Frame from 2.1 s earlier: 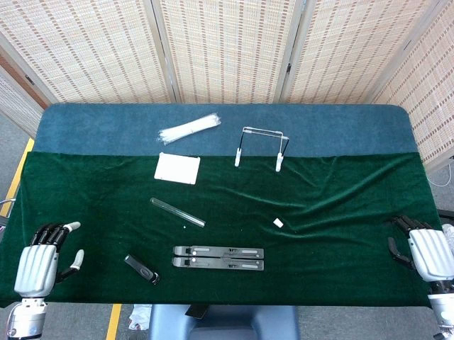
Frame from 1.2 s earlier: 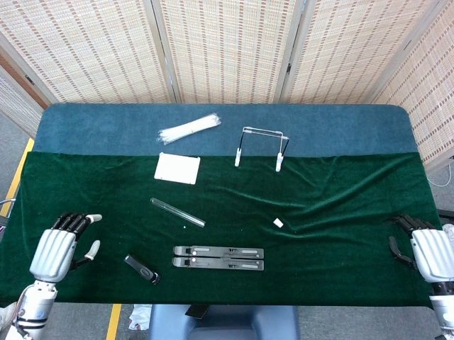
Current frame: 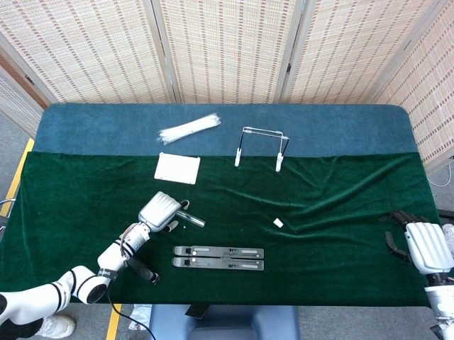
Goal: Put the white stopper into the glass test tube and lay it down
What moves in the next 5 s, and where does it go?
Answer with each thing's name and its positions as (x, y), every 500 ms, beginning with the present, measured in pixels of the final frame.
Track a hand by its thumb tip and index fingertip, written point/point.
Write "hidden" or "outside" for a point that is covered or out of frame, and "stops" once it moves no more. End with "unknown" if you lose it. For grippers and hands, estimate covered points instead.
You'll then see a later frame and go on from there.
glass test tube: (178, 212) (178, 212) (177, 213) (178, 215) (174, 218) (160, 221) (155, 223) (155, 225) (158, 226) stops
white stopper: (278, 222) (278, 222) (278, 222) (278, 222) (278, 222) (278, 222) (278, 222) (280, 224) (284, 227) stops
left robot hand: (177, 222)/(186, 207) (178, 221)/(185, 209) (178, 219)/(183, 210) (180, 221)/(183, 212) (177, 224)/(179, 214) (164, 227)/(165, 217) (160, 229)/(161, 219) (160, 230)/(161, 220) (163, 232)/(164, 222) stops
right robot hand: (388, 232)/(381, 219) (387, 233)/(380, 220) (388, 233)/(381, 221) (383, 232)/(377, 222) (357, 227)/(349, 216) (314, 222)/(304, 212) (289, 224)/(281, 215) (284, 226)/(277, 218) (289, 228)/(283, 222) (295, 230)/(287, 221) (297, 236)/(287, 215)

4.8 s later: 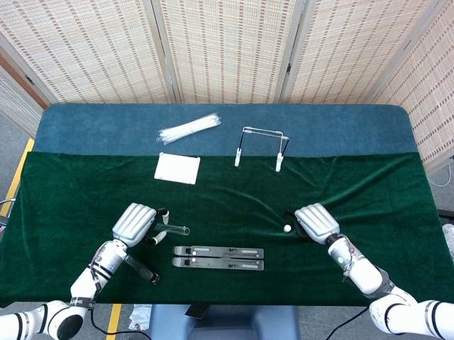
glass test tube: (159, 227) (158, 228) (158, 228) (158, 228) (158, 228) (157, 228) (165, 227) (185, 231) (199, 238) stops
white stopper: (287, 228) (287, 228) (287, 228) (287, 228) (287, 228) (287, 228) (277, 224) (258, 219) (238, 228) (235, 231) (232, 233)
left robot hand: (165, 233)/(165, 223) (165, 234)/(165, 224) (165, 234)/(165, 224) (165, 234)/(166, 224) (165, 234)/(166, 225) (164, 234)/(165, 224) (172, 232)/(173, 222) (194, 235)/(195, 225) (209, 242)/(210, 231) stops
right robot hand: (297, 231)/(287, 215) (298, 244)/(289, 214) (294, 237)/(286, 218) (292, 232)/(284, 221) (292, 232)/(284, 223) (290, 232)/(283, 223) (281, 228)/(275, 218) (262, 224)/(256, 212) (243, 233)/(236, 221) (240, 236)/(233, 223) (237, 238)/(230, 225)

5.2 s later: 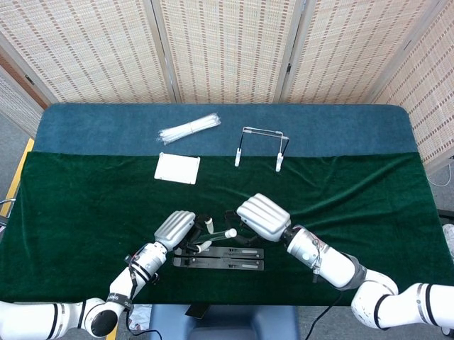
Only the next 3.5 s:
glass test tube: (201, 239) (200, 239) (199, 239) (198, 232) (179, 220) (179, 216) stops
white stopper: (231, 234) (228, 234) (226, 234) (231, 233) (209, 219) (209, 213) stops
left robot hand: (210, 242)/(211, 232) (210, 243)/(211, 232) (209, 242)/(209, 232) (200, 237)/(201, 227) (182, 224)/(181, 215) (182, 218)/(182, 206) (165, 211)/(169, 186) (118, 207)/(118, 178)
right robot hand: (236, 238)/(228, 225) (233, 239)/(225, 226) (231, 239)/(223, 226) (238, 231)/(212, 194) (280, 215)/(265, 176) (304, 212)/(295, 173) (329, 213)/(325, 175) (367, 217)/(365, 181)

